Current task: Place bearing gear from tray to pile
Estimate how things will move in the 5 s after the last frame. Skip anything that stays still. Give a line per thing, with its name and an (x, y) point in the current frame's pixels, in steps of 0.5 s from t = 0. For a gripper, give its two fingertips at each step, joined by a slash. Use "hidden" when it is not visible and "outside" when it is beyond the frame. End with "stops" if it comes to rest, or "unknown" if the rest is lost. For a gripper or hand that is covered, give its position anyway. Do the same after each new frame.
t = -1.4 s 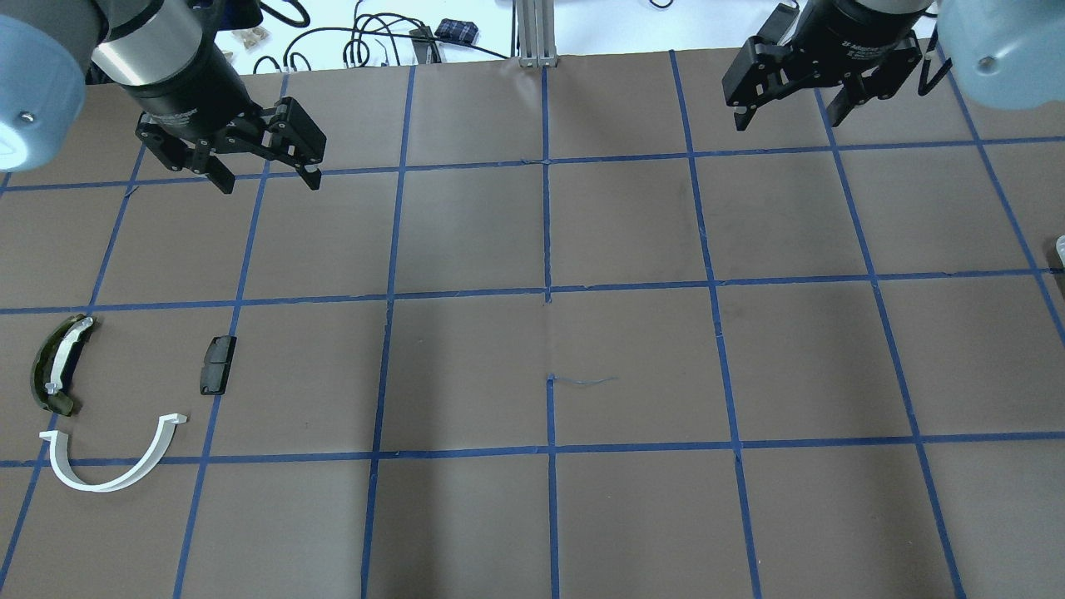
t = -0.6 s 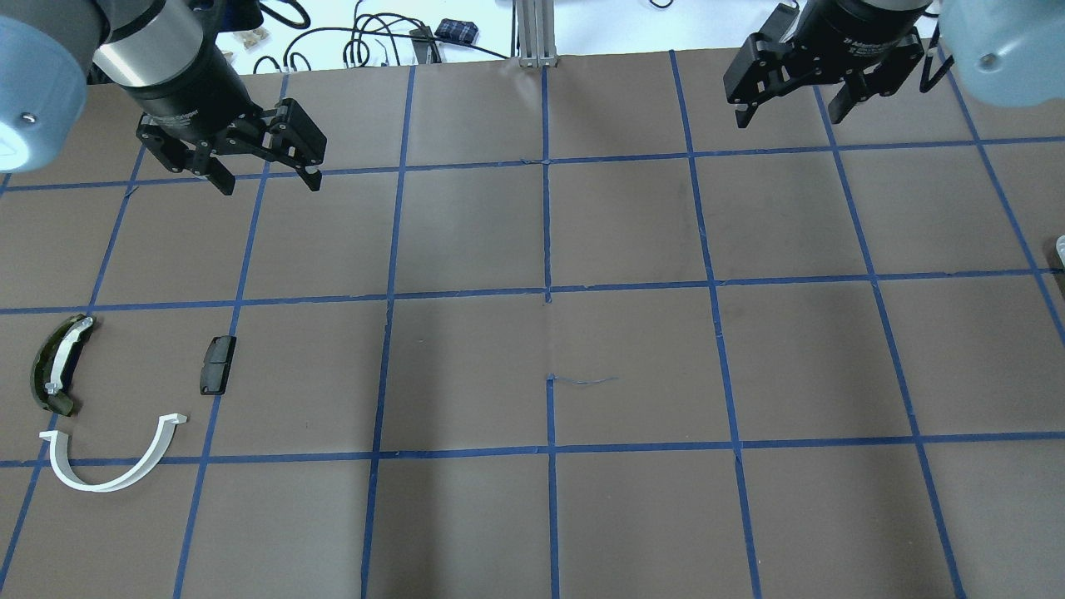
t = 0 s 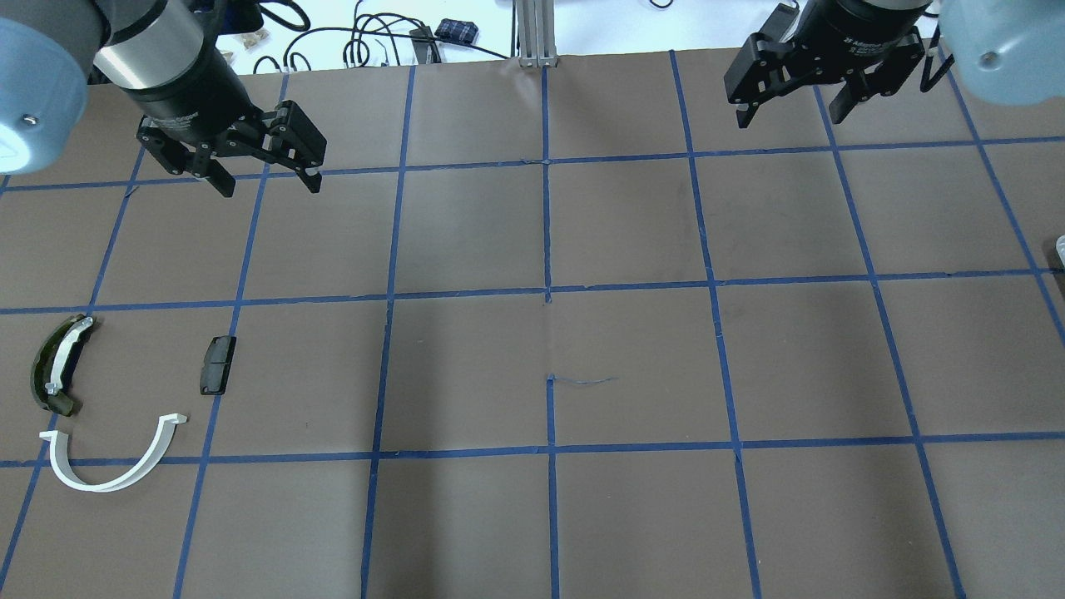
robot's right gripper: (745, 119)/(832, 116) (749, 122)/(836, 119) (749, 123)/(836, 119) (750, 126)/(837, 122) (751, 125)/(838, 121) (768, 117)/(856, 114) (856, 94)/(953, 96) (1021, 89)/outside outside outside (1033, 71)/outside

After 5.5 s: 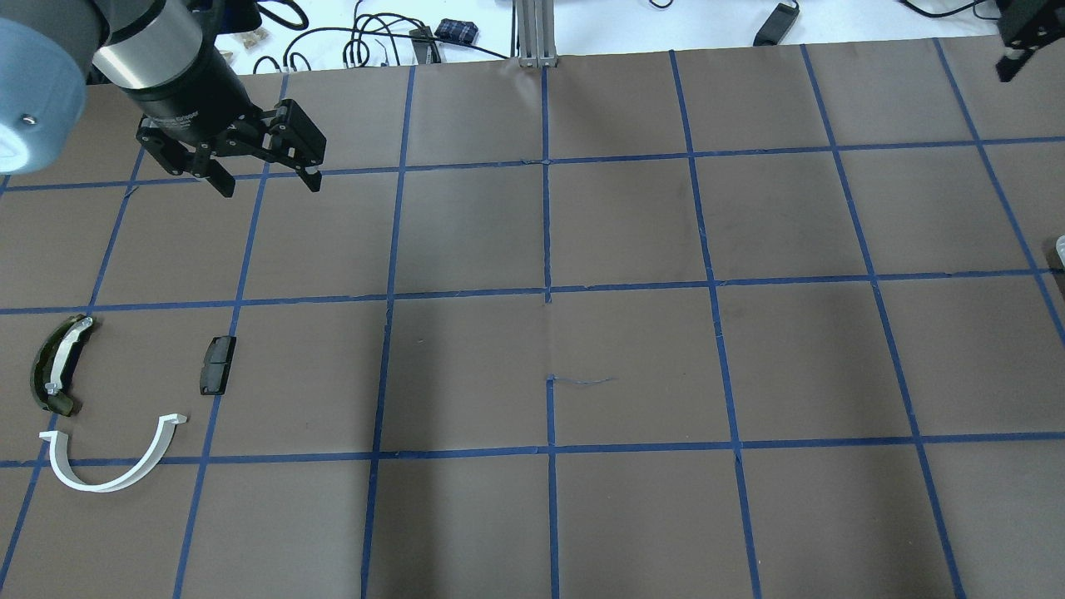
robot's right gripper: (1005, 72)/outside outside outside outside outside outside outside outside outside outside (1007, 220)/(1025, 217)

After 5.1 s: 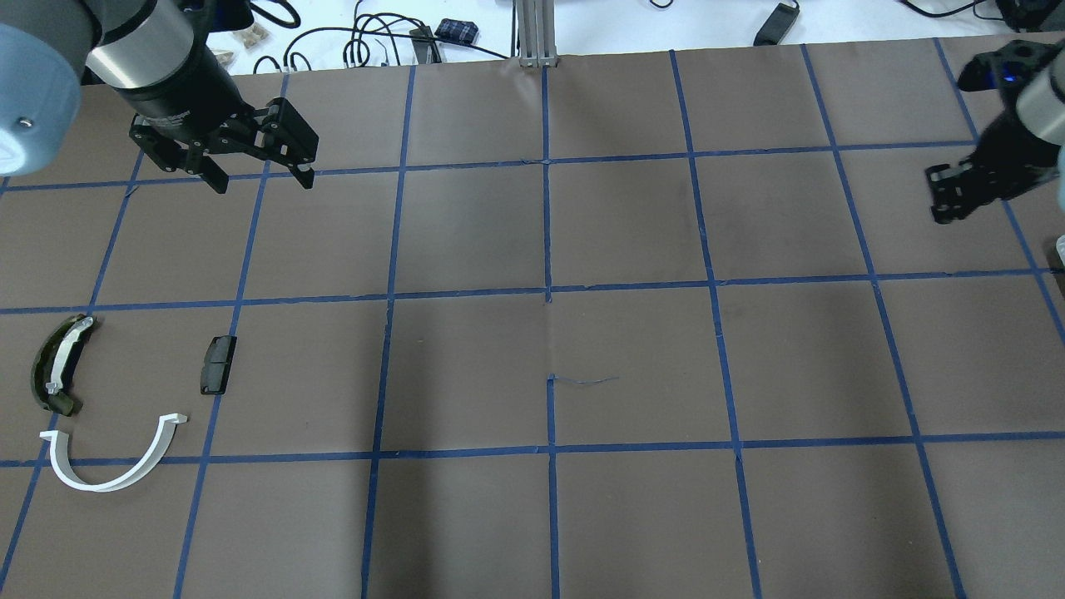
small black bearing gear: (945, 216) (749, 246) (629, 276) (541, 303) (534, 311) stops
robot's left gripper: (229, 187)/(307, 181) (222, 187)/(300, 180) (220, 185)/(299, 179) (219, 183)/(298, 177) (226, 189)/(304, 183) (288, 205)/(361, 198) (413, 243)/(477, 236) (473, 270)/(533, 264) (497, 293)/(555, 288) (500, 308)/(552, 304) (508, 307)/(549, 303)
robot's right gripper: (948, 215)/(967, 213) (747, 237)/(764, 240) (593, 279)/(608, 285) (535, 304)/(548, 309) (520, 295)/(558, 308) (563, 242)/(627, 253) (752, 199)/(825, 198) (931, 200)/(999, 190) (1026, 227)/outside outside outside

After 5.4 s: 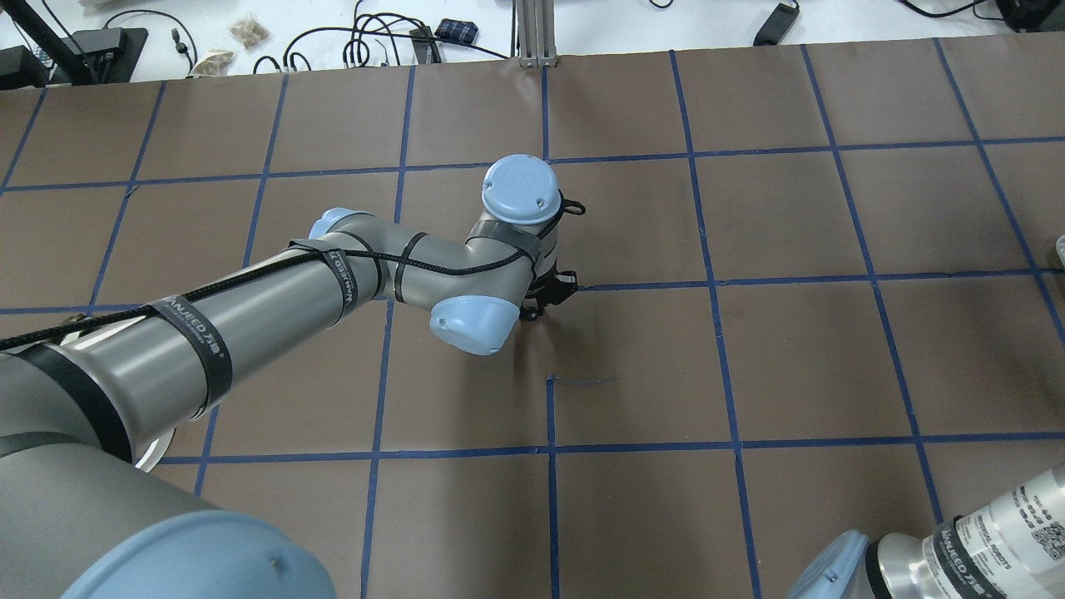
small black bearing gear: (534, 311) (530, 302) (417, 268) (304, 296) (195, 344) (179, 356) (179, 362) stops
small black bearing gear: hidden hidden hidden hidden (977, 196) (829, 217) (654, 242) (538, 262) (535, 275) (531, 287) (529, 296)
robot's left gripper: (519, 311)/(540, 309) (524, 302)/(538, 301) (422, 261)/(437, 260) (254, 273)/(270, 275) (175, 341)/(190, 343) (173, 358)/(188, 360) (148, 325)/(190, 328) (196, 267)/(245, 270) (265, 256)/(315, 255) (308, 260)/(359, 256) (374, 259)/(429, 251)
robot's right gripper: outside outside outside outside (1008, 206)/(1025, 204) (763, 186)/(783, 186) (600, 219)/(618, 222) (529, 267)/(545, 269) (528, 285)/(544, 286) (529, 268)/(585, 267) (596, 201)/(672, 202)

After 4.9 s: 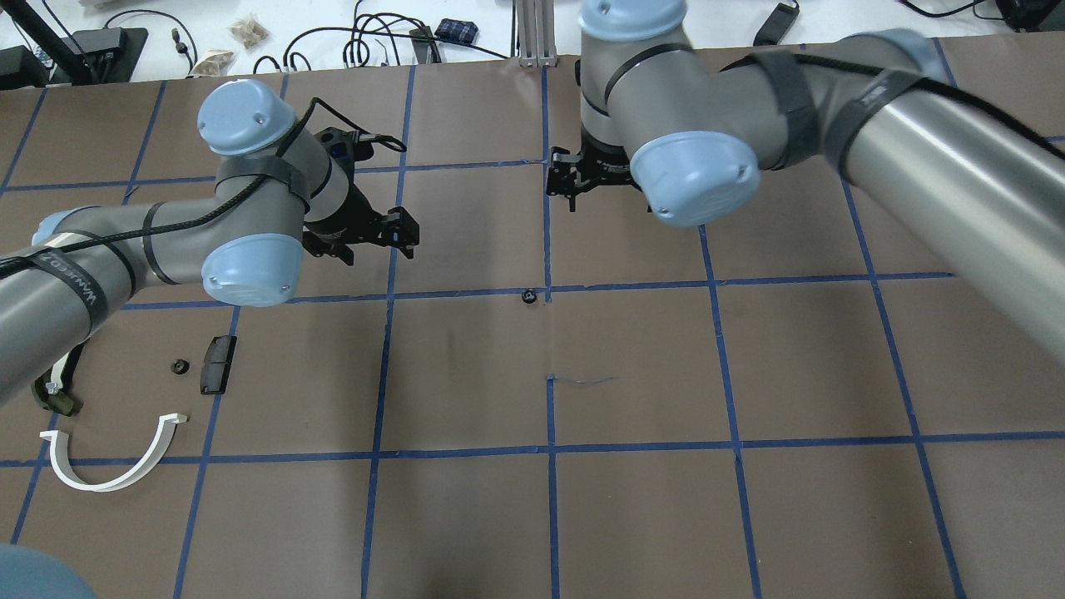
small black bearing gear: (529, 296) (529, 296) (529, 296) (529, 296) (529, 296) (528, 296) (418, 294) (308, 291) (203, 302) (120, 355) (137, 365)
robot's left gripper: (354, 259)/(407, 253) (434, 274)/(488, 262) (483, 279)/(536, 269) (499, 296)/(549, 285) (510, 295)/(542, 288) (515, 296)/(531, 293) (472, 272)/(487, 271) (315, 264)/(332, 266) (196, 294)/(213, 296) (115, 353)/(130, 353) (132, 371)/(147, 370)
robot's right gripper: (574, 208)/(644, 209) (651, 212)/(739, 213) (698, 197)/(786, 192) (690, 180)/(777, 174) (691, 174)/(778, 168) (692, 172)/(779, 166) (693, 169)/(780, 163) (688, 173)/(774, 167) stops

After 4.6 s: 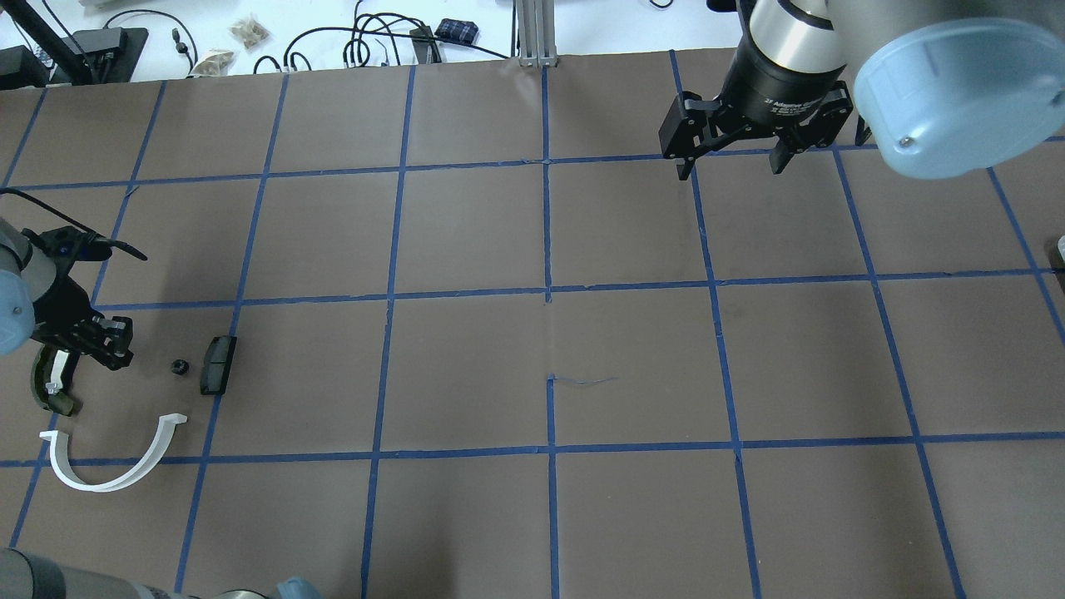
small black bearing gear: (118, 361) (141, 366) (160, 353) (167, 354) stops
robot's left gripper: (113, 359)/(128, 359) (136, 368)/(150, 368) (156, 353)/(169, 353) (160, 343)/(187, 342) (162, 317)/(214, 316) (212, 260)/(274, 262) (262, 224)/(342, 221) (201, 245)/(288, 231) (202, 223)/(288, 207) (220, 219)/(310, 211) (224, 195)/(313, 185)

